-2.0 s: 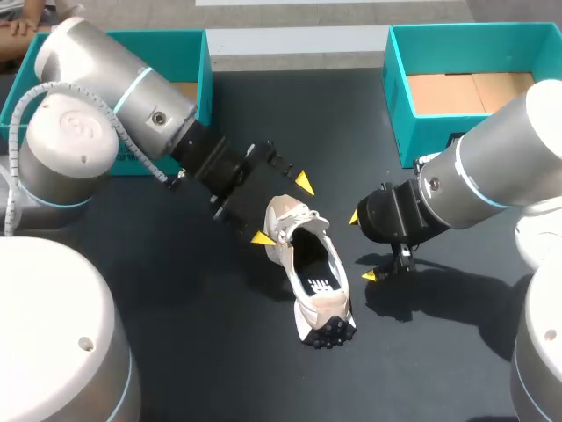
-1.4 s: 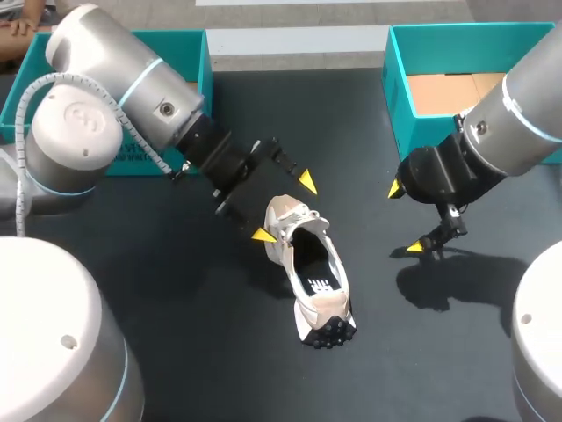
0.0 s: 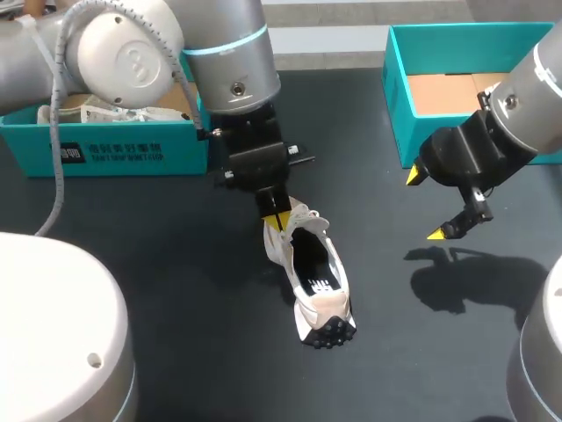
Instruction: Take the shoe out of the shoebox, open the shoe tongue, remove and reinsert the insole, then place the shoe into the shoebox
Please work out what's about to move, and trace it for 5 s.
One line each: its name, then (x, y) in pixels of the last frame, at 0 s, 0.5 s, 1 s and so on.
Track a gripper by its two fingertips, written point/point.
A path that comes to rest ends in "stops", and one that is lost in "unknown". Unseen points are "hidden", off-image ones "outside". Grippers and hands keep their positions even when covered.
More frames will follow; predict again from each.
robot's left gripper: (281, 231)/(280, 232) (297, 259)/(296, 259) (306, 272)/(305, 272) (312, 281)/(311, 281) (318, 286)/(317, 286) (315, 302)/(315, 302) (325, 299)/(324, 300) (324, 307)/(324, 307) (311, 265)/(310, 265) (316, 257)/(299, 261) (330, 258)/(284, 270)

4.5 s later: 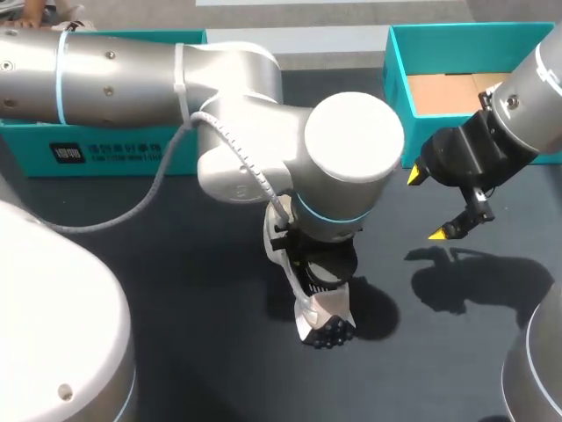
robot's left gripper: (316, 257)/(299, 261) (330, 258)/(284, 270) (333, 247)/(286, 260) (323, 222)/(277, 237) (312, 234)/(297, 239) (317, 245)/(305, 248) (317, 259)/(304, 264) (322, 243)/(285, 263) (328, 265)/(293, 299) (321, 264)/(308, 310) (327, 259)/(332, 309)

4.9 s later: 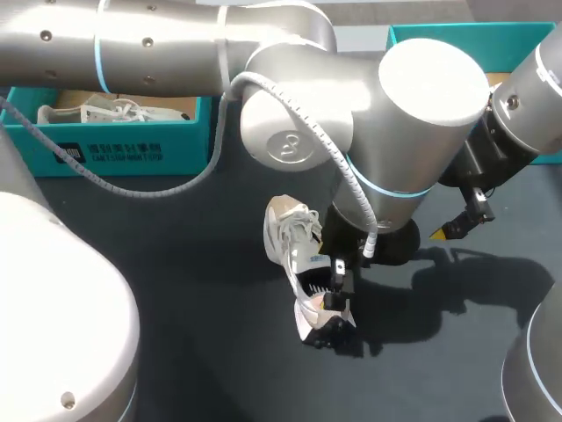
beige sneaker: (310, 273) (310, 273) (310, 272) (309, 272) (302, 265) (278, 225) (256, 149) (236, 145) (183, 104) (151, 87) (120, 70)
robot's left gripper: (324, 259)/(326, 309) (321, 274)/(333, 321) (326, 298)/(335, 332) (325, 316)/(334, 342) (322, 330)/(326, 339) (296, 287)/(298, 295) (267, 209)/(269, 217) (242, 202)/(243, 210) (167, 157)/(164, 163) (117, 134)/(114, 139) (113, 123)/(110, 129)

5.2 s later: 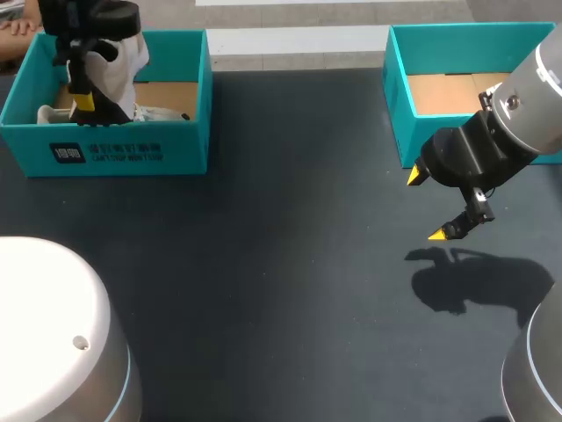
beige sneaker: (107, 63) (66, 37) (43, 23) (48, 20) (47, 16) (46, 11) (52, 10) (67, 12) (79, 21) (84, 30) (91, 43)
robot's left gripper: (92, 107)/(89, 113) (50, 76)/(48, 81) (31, 58)/(30, 63) (32, 49)/(29, 54) (25, 41)/(22, 47) (31, 39)/(28, 44) (12, 36)/(6, 40) (7, 24)/outside (5, 24)/outside (6, 28)/outside (23, 48)/(15, 46)

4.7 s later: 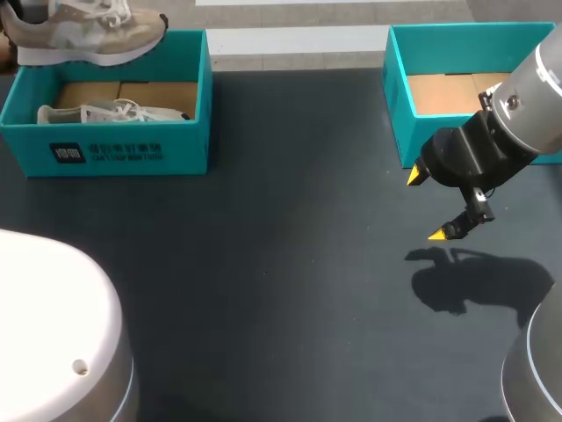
beige sneaker: (86, 32) (95, 51) (111, 67) (125, 81) (128, 88) stops
robot's left gripper: (11, 33)/(2, 31) (29, 55)/(21, 54) (46, 72)/(37, 71) (63, 85)/(55, 84) (73, 93)/(59, 91) (78, 74)/(58, 72) (72, 65)/(32, 66) (69, 74)/(27, 74) (74, 98)/(33, 97) (63, 117)/(39, 117) (60, 128)/(34, 128)

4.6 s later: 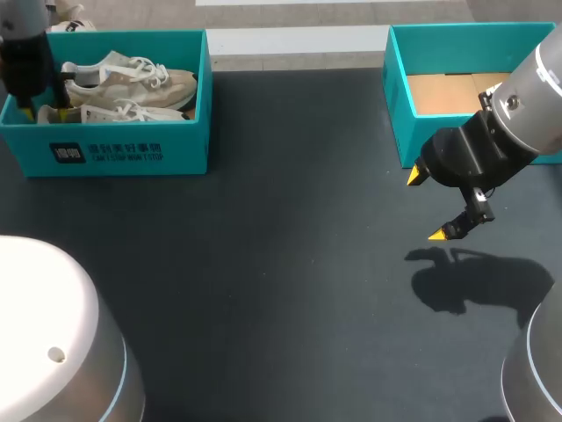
white sneaker with black logo: (112, 125) (104, 114) (97, 103) (89, 92) (82, 73) (82, 68) (115, 90) (184, 131) (215, 158) (245, 184) (275, 211)
robot's left gripper: (61, 120)/(37, 120) (61, 133)/(36, 132) (48, 141)/(41, 140) (18, 100)/(11, 99) (3, 73)/outside (5, 74)/outside (35, 97)/(27, 96) (99, 133)/(90, 132) (140, 170)/(131, 169) (171, 199)/(163, 197) (177, 203)/(168, 201)

